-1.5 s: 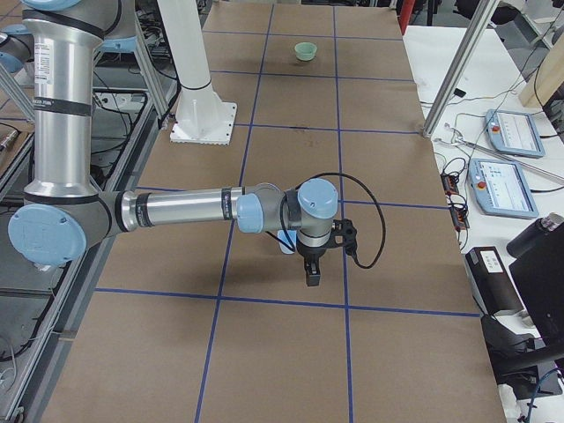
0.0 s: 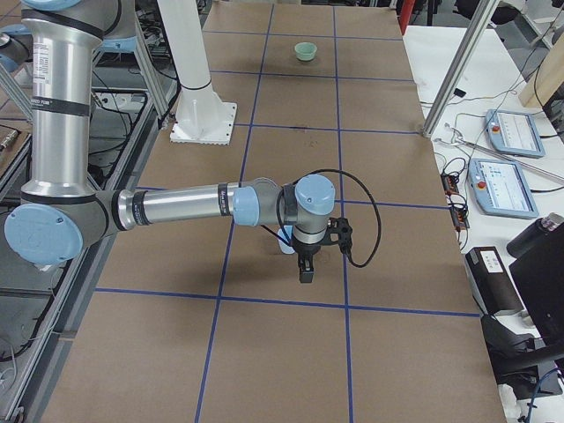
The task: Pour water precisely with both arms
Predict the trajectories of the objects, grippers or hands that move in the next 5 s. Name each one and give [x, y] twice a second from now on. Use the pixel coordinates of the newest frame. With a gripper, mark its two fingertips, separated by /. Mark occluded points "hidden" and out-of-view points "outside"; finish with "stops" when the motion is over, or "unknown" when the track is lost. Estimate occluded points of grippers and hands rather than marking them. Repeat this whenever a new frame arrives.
pale green bowl: [306, 51] [306, 51] [306, 51] [306, 51] [306, 51] [309, 55] [316, 61] [316, 80] [309, 103] [307, 113] [306, 122]
robot's left gripper: outside/[310, 3] [311, 8]/[309, 14] [314, 29]/[312, 36] [313, 38]/[311, 45] [311, 42]/[309, 48] [309, 46]/[308, 49] [315, 54]/[315, 54] [314, 76]/[314, 76] [307, 102]/[308, 102] [306, 111]/[306, 112] [304, 114]/[304, 114]

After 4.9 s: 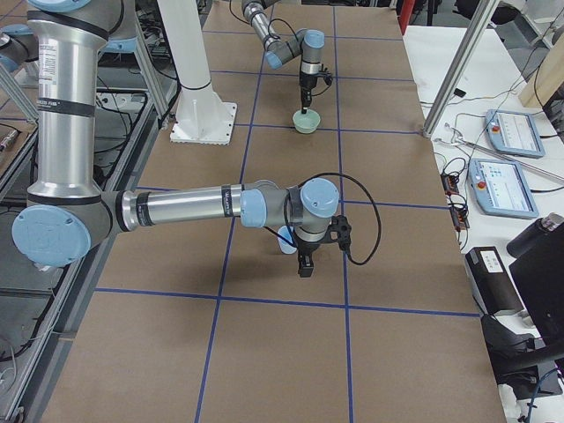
robot's left gripper: [304, 114]/[305, 114] [304, 104]/[307, 109] [302, 89]/[305, 95] [303, 87]/[306, 93] stops
robot's right gripper: [299, 243]/[302, 271] [300, 242]/[303, 270] [302, 233]/[309, 259] [289, 223]/[300, 247] [279, 220]/[290, 243] [274, 225]/[285, 247] [272, 229]/[283, 250] [273, 232]/[284, 252] [279, 234]/[290, 254] [282, 234]/[293, 254] [284, 232]/[294, 250]

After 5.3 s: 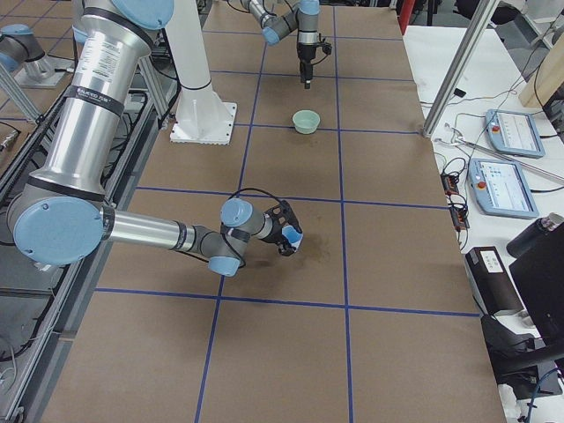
light blue cup: [291, 238] [299, 222] [308, 199] [317, 160] [314, 134] [310, 121] [312, 115] [313, 113] [314, 111] [315, 108] [316, 105]
robot's left gripper: [304, 84]/[308, 89] [305, 83]/[308, 89] [306, 79]/[310, 84] [310, 69]/[315, 73] [316, 58]/[320, 63] [317, 51]/[321, 57] stops
robot's right gripper: [286, 233]/[295, 250] [294, 224]/[301, 238] [305, 196]/[313, 210] [317, 158]/[325, 169] [307, 128]/[314, 138] [304, 119]/[315, 124] [307, 117]/[320, 118] [307, 118]/[320, 115] [308, 117]/[322, 110] [308, 116]/[321, 108] [310, 112]/[323, 104]

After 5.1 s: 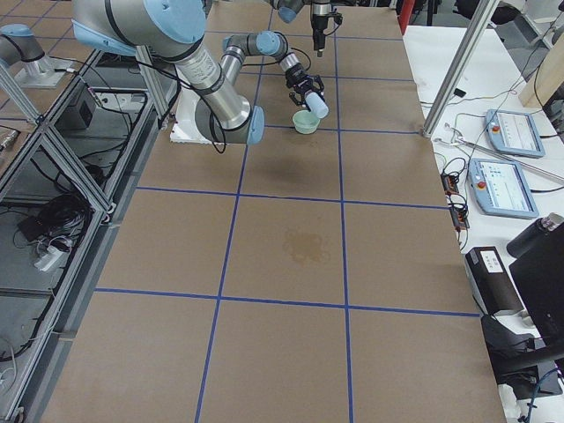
light blue cup: [316, 105] [317, 104] [318, 106] [316, 117] [316, 142] [316, 169] [314, 191] [311, 210] [306, 216] [302, 218] [297, 217]
robot's right gripper: [311, 112]/[323, 104] [312, 112]/[325, 103] [313, 111]/[326, 102] [311, 123]/[324, 117] [310, 141]/[321, 144] [311, 165]/[320, 174] [310, 186]/[315, 199] [308, 207]/[310, 222] [305, 213]/[305, 228] [300, 211]/[299, 226] [299, 208]/[297, 227]

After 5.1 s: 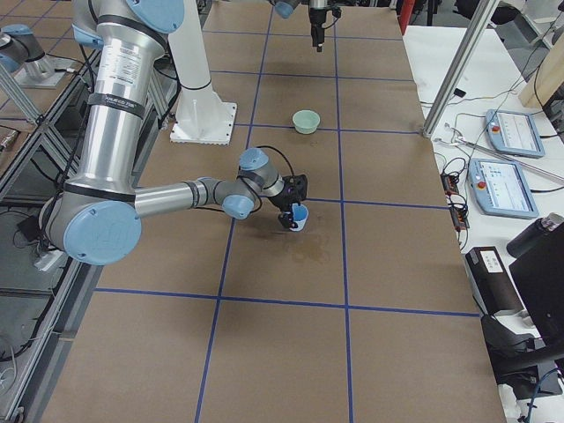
pale green bowl: [306, 122] [306, 122] [306, 122] [306, 122] [306, 122] [307, 116] [309, 109] [311, 102] [308, 78] [306, 57] [305, 45]
robot's left gripper: [315, 48]/[319, 53] [315, 49]/[320, 54] [314, 61]/[319, 67] [311, 87]/[315, 96] [308, 103]/[311, 113] [305, 108]/[307, 116] [307, 113]/[307, 113] [309, 95]/[310, 95] [306, 63]/[306, 63] [308, 40]/[308, 40] [307, 40]/[307, 40]
robot's right gripper: [299, 207]/[296, 227] [295, 201]/[293, 222] [299, 200]/[298, 222] [302, 208]/[304, 231] [302, 217]/[308, 242] [302, 217]/[309, 242] [303, 217]/[310, 242] [304, 217]/[310, 242] [306, 216]/[313, 241] [305, 218]/[311, 243] [303, 219]/[309, 245]

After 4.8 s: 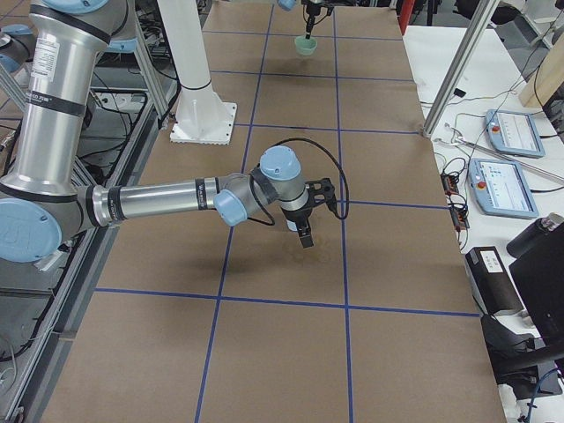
robot's left gripper: [308, 39]/[308, 39] [307, 40]/[307, 40] [305, 39]/[305, 40] [312, 23]/[310, 29] [315, 1]/[312, 7] outside stops
robot's right gripper: [304, 218]/[310, 244] [302, 220]/[308, 246] [303, 221]/[308, 247] [304, 225]/[309, 252] [309, 242]/[314, 270] [313, 244]/[318, 273] [306, 251]/[310, 281] [303, 255]/[307, 285] [303, 259]/[307, 289] stops

